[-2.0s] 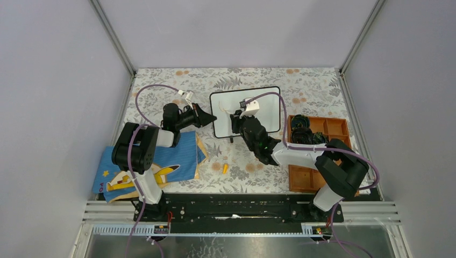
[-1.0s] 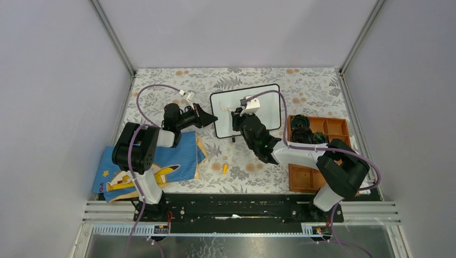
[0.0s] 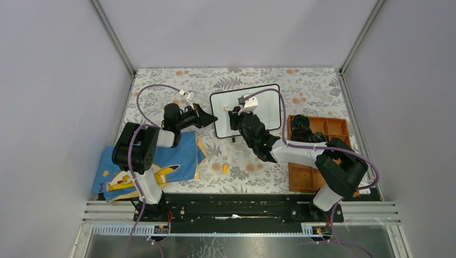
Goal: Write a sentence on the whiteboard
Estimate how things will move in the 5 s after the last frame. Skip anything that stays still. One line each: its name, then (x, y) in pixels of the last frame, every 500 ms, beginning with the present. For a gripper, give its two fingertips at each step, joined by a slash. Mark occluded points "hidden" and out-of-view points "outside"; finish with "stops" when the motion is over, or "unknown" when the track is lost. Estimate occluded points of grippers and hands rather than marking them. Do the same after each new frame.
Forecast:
white marker with yellow tip: (230, 112) (234, 111) (236, 109) (236, 110) (235, 111) (235, 113) (237, 114) (237, 112) stops
robot's right gripper: (230, 111)/(232, 111) (233, 112)/(235, 112) (237, 108)/(239, 107) (236, 110)/(238, 110) (235, 110)/(237, 110) (235, 111)/(237, 111) (237, 114)/(239, 114) (237, 111)/(239, 111) (238, 108)/(240, 108) (241, 112)/(242, 112) (240, 111)/(242, 111)

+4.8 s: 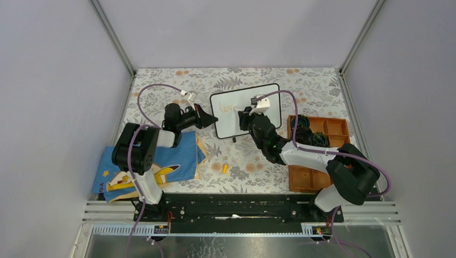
white marker with yellow tip: (240, 112) (240, 111) (241, 111) (243, 108) (242, 107) (241, 107) (242, 110) (246, 111) (253, 108) (254, 105) (252, 103)
robot's right gripper: (240, 111)/(242, 111) (240, 111)/(242, 111) (241, 110)/(243, 110) (243, 108)/(245, 108) (243, 105)/(244, 105) (241, 107)/(242, 107) (242, 111)/(244, 111) (245, 112)/(247, 112) (252, 110)/(254, 110) (253, 104)/(255, 104) (251, 102)/(252, 102)

